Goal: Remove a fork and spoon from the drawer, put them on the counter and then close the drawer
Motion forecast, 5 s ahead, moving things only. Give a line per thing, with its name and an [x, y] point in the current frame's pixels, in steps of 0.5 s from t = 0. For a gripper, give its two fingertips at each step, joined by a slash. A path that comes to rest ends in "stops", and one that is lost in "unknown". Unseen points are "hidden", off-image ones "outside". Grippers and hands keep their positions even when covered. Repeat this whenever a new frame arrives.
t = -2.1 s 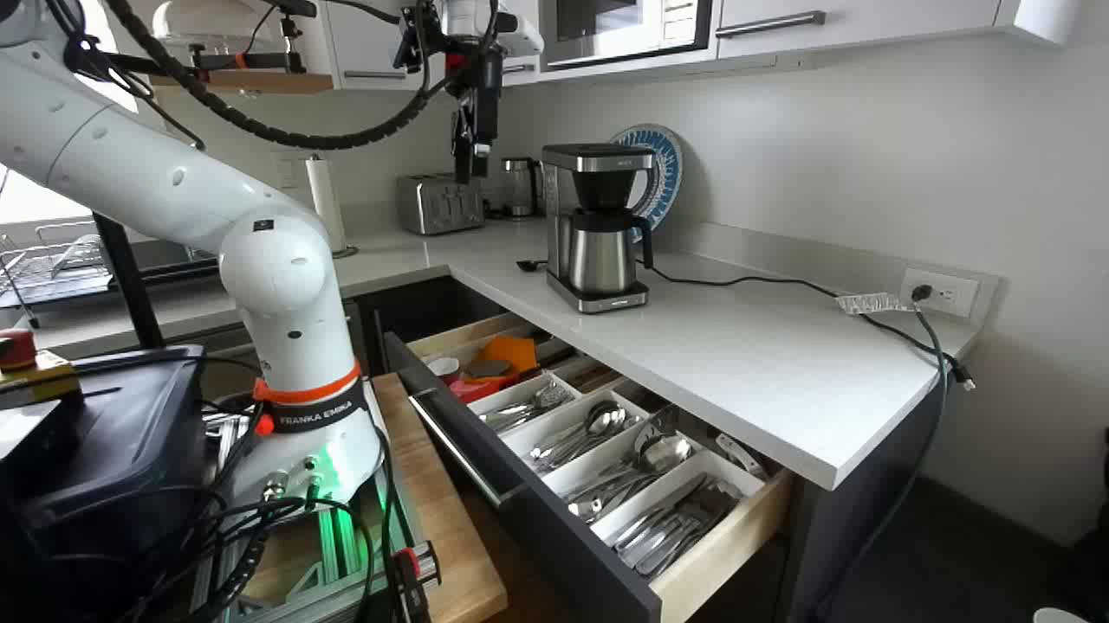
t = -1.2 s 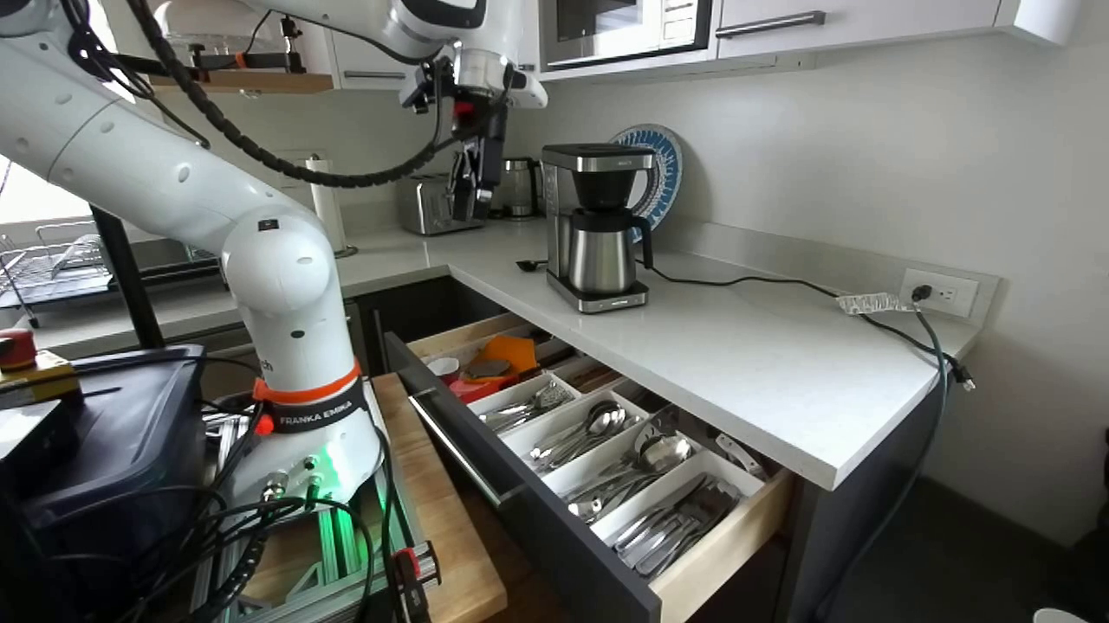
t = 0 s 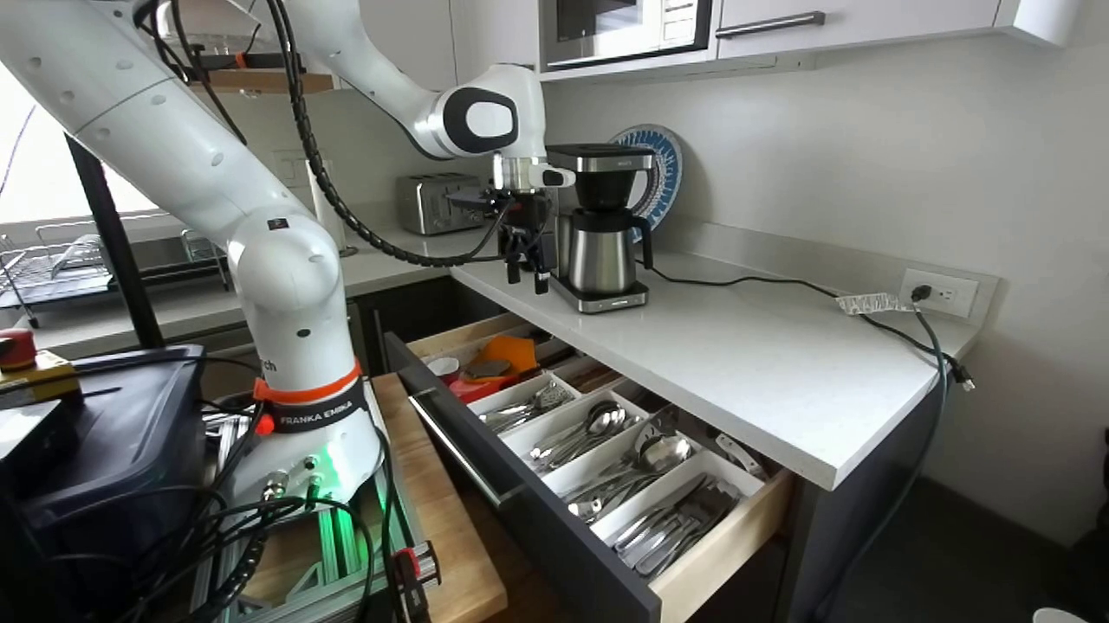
silver fork: [523, 408] [523, 408] [523, 408] [523, 408] [523, 408] [523, 410] [531, 406] [530, 387] [524, 370] [526, 354] [533, 346]
gripper: [543, 294]/[517, 284] [533, 336]/[510, 321] [531, 376]/[507, 358] [534, 399]/[510, 379] [540, 409]/[520, 392] [533, 411]/[528, 407] [542, 407]/[540, 405] [543, 384]/[541, 382] [525, 372]/[523, 370] [535, 355]/[533, 353] [540, 346]/[538, 344]

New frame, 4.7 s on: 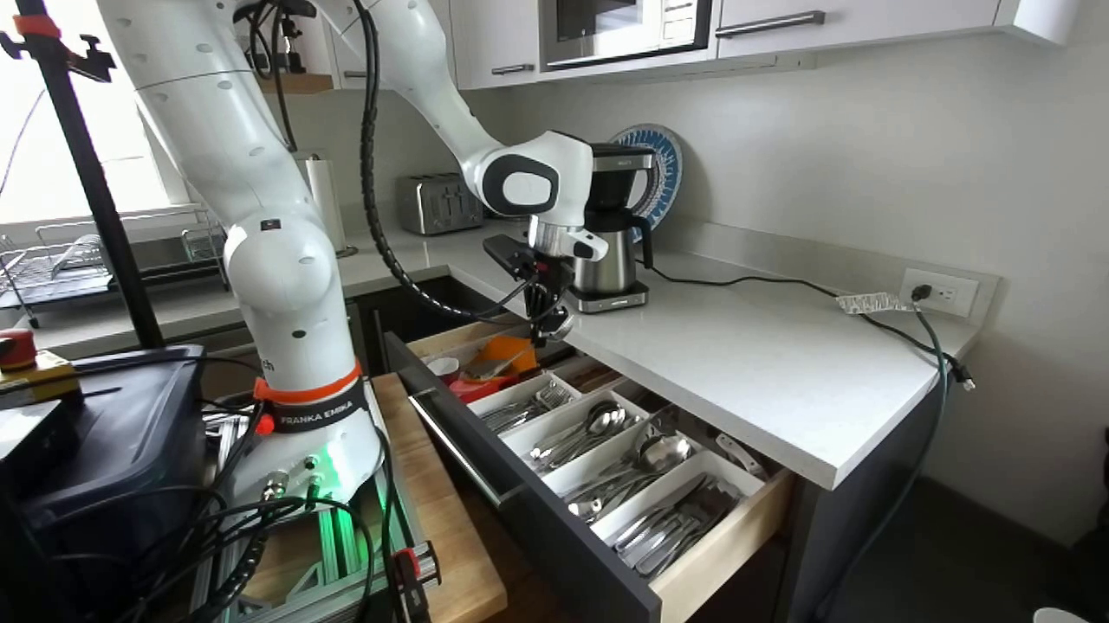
silver fork: [529, 348] [535, 345] [601, 316] [657, 298] [676, 309] [672, 331] [671, 343] stops
gripper: [539, 348]/[537, 345] [543, 345]/[541, 343] [615, 316]/[613, 314] [673, 285]/[672, 282] [681, 309]/[680, 306] [677, 338]/[677, 335] [676, 351]/[676, 348] [677, 336]/[675, 317] [615, 325]/[602, 301] [589, 342]/[571, 317] [572, 370]/[549, 346]

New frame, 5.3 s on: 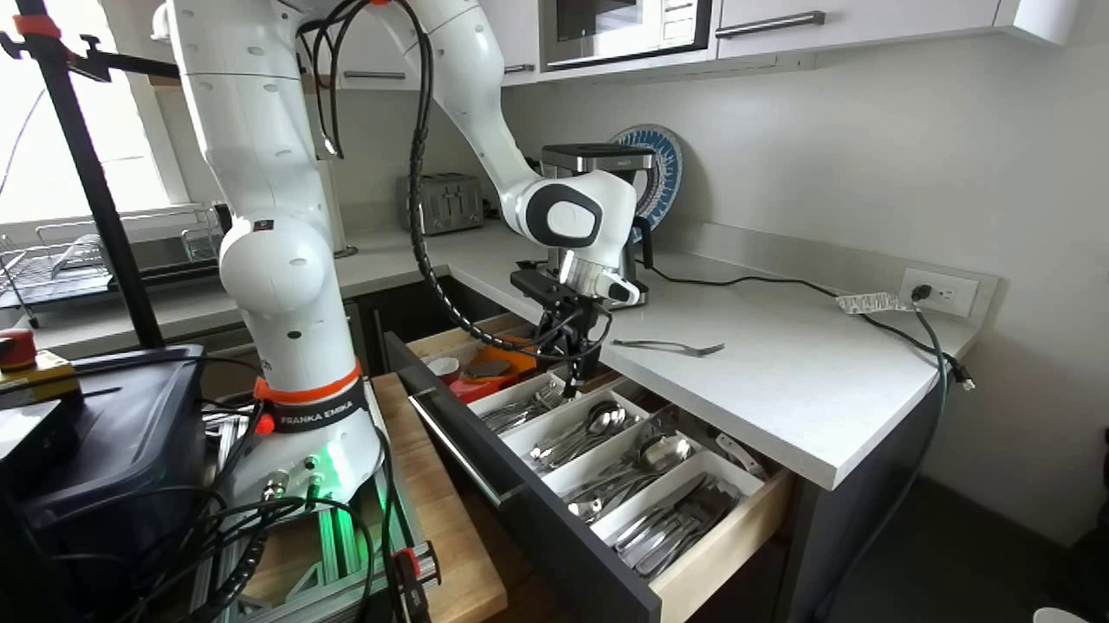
gripper: [568, 397]/[542, 373] [571, 423]/[543, 400] [584, 434]/[558, 415] [591, 439]/[568, 422] [589, 441]/[570, 427] [586, 443]/[571, 432] [587, 443]/[575, 434] [590, 442]/[575, 431] [589, 436]/[574, 426] [587, 437]/[571, 426] [578, 437]/[564, 427]

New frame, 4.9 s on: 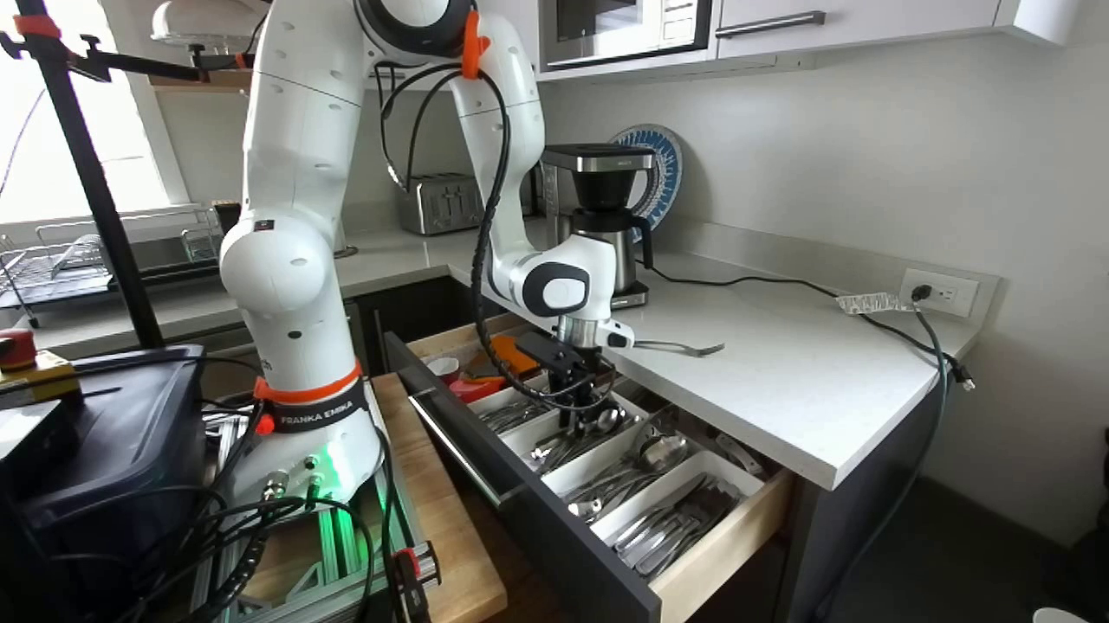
silver spoon: [575, 438] [575, 438] [575, 438] [575, 438] [574, 439] [574, 437] [575, 427] [575, 411] [584, 394] [607, 380] [672, 355]
gripper: [579, 437]/[565, 427] [577, 437]/[564, 428] [575, 437]/[567, 432] [577, 440]/[568, 434] [577, 441]/[569, 436] [576, 439]/[574, 437] [582, 425]/[580, 424] [576, 414]/[575, 413] [595, 383]/[594, 382] [604, 381]/[603, 380] [675, 355]/[675, 354]

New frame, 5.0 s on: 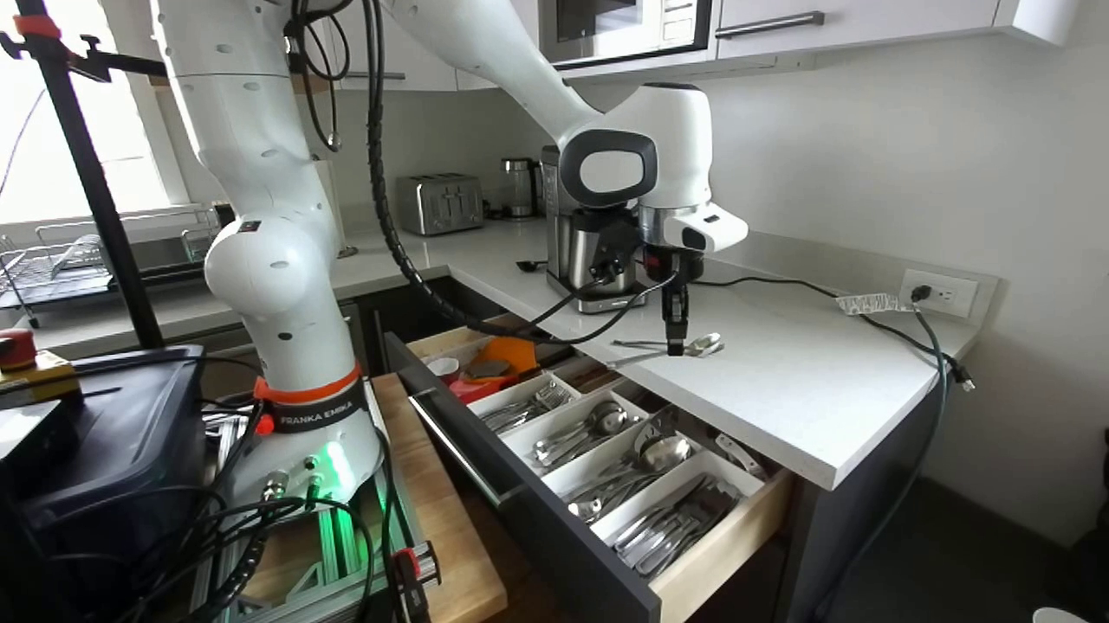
silver spoon: [672, 355] [700, 352] [704, 355] stops
gripper: [675, 355]/[675, 354] [704, 354]/[704, 353] [708, 358]/[709, 356] [712, 365]/[715, 354] [704, 364]/[714, 335] [631, 376]/[630, 342] [611, 385]/[606, 350] [575, 414]/[557, 373] [533, 484]/[527, 430] [553, 515]/[561, 460] [540, 513]/[556, 461]

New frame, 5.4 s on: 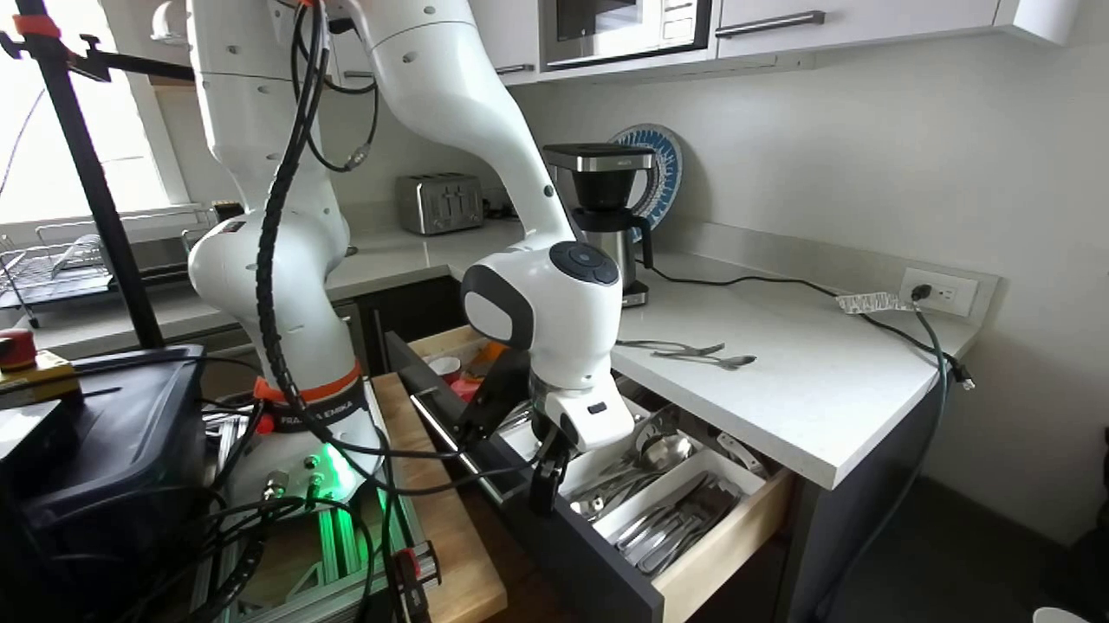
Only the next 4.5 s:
dark grey cutlery drawer: [577, 443] [595, 435] [612, 428] [623, 421] [627, 417] [627, 417] [628, 416] [633, 411] [641, 403] [641, 403]
gripper: [544, 514]/[560, 462] [579, 496]/[589, 443] [638, 454]/[631, 403] [651, 434]/[636, 388] [641, 438]/[625, 407] [627, 431]/[624, 426] [628, 433]/[627, 432] [646, 430]/[645, 430] [667, 416]/[667, 416] [651, 420]/[645, 413]

